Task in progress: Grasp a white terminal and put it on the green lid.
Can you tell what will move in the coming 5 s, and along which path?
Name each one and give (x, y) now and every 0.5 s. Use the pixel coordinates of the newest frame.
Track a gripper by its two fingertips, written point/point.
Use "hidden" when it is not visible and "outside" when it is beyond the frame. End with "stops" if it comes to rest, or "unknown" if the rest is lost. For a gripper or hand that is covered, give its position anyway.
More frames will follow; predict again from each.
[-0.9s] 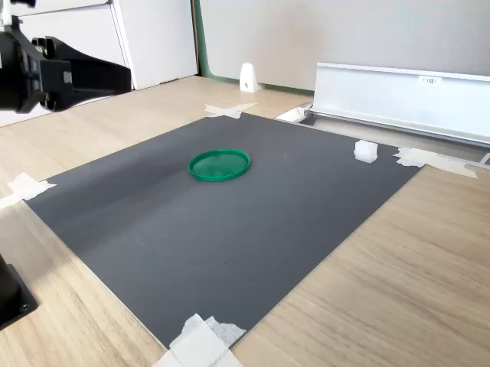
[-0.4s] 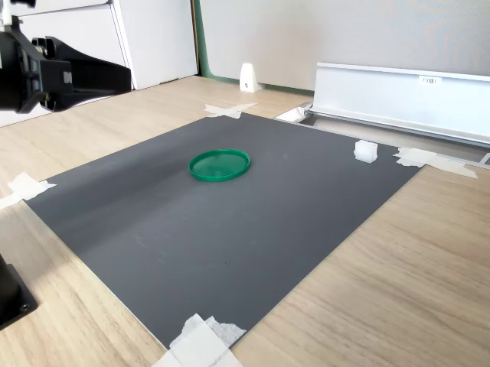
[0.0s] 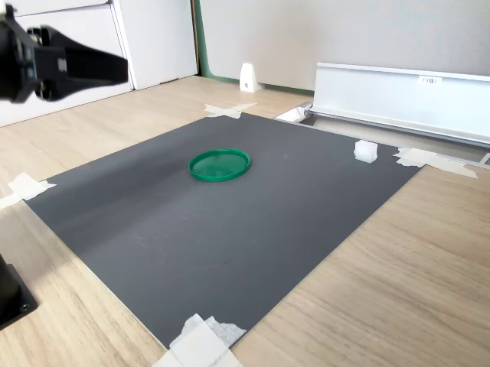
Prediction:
white terminal block: (366, 151) (366, 151) (366, 151) (366, 151) (366, 151) (366, 151) (366, 151) (366, 151) (366, 151) (350, 123) (312, 78)
gripper: (121, 64)/(121, 64) (167, 3)/(167, 3) (193, 5)/(195, 5) outside outside (335, 54)/(385, 56) (341, 100)/(387, 107) (345, 130)/(390, 139) (345, 144)/(388, 154) (352, 149)/(375, 155) (293, 59)/(317, 59)

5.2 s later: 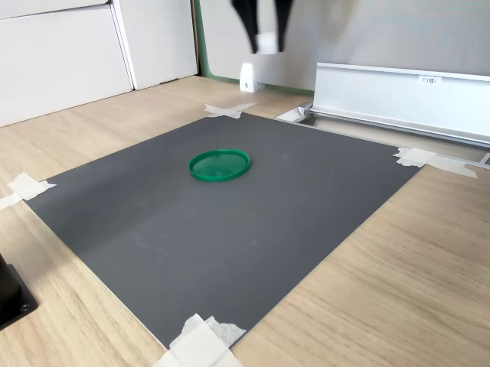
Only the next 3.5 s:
white terminal block: (267, 44) (217, 102) (217, 144) (219, 149) (222, 155) stops
gripper: (250, 49)/(274, 48) (201, 120)/(225, 121) (209, 147)/(232, 146) (205, 153)/(236, 153) (196, 76)/(241, 66) outside outside (115, 62)/(115, 62)

